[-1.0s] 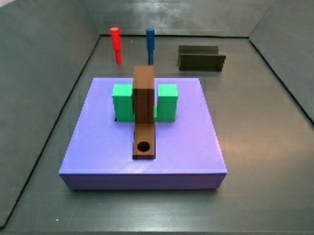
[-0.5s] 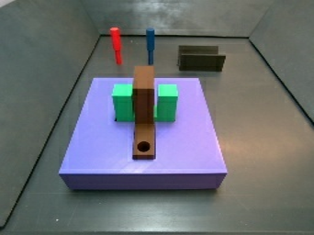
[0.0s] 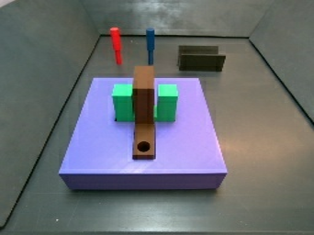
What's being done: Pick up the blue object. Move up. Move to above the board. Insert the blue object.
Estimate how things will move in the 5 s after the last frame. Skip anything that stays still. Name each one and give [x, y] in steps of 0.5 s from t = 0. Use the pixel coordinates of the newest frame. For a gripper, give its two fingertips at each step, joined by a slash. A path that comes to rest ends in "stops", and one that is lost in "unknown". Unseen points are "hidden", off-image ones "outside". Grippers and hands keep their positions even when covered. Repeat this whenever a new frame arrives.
blue peg: [150, 45] [150, 45] [150, 45] [150, 45] [150, 45] [150, 45] [149, 45] [150, 44] [151, 43] [151, 42] [152, 18]
gripper: outside outside [166, 0]/outside [168, 18]/[136, 17] [166, 28]/[136, 27] [165, 38]/[135, 36] [159, 43]/[140, 42] [157, 42]/[144, 42] [157, 41]/[144, 41] [158, 40]/[145, 39] [159, 22]/[145, 22]

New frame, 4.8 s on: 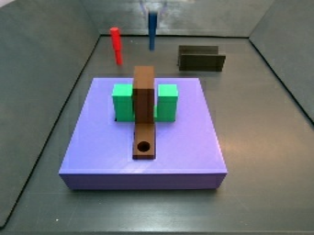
blue peg: [153, 29] [150, 1] hidden hidden hidden [145, 1] [149, 36] [158, 93] [146, 107] [141, 116] [143, 119]
gripper: [160, 30]/[146, 29] outside outside outside outside outside [163, 20]/[125, 17] [173, 91]/[140, 91] [159, 111]/[128, 111] [155, 117]/[125, 117] [160, 118]/[131, 118]

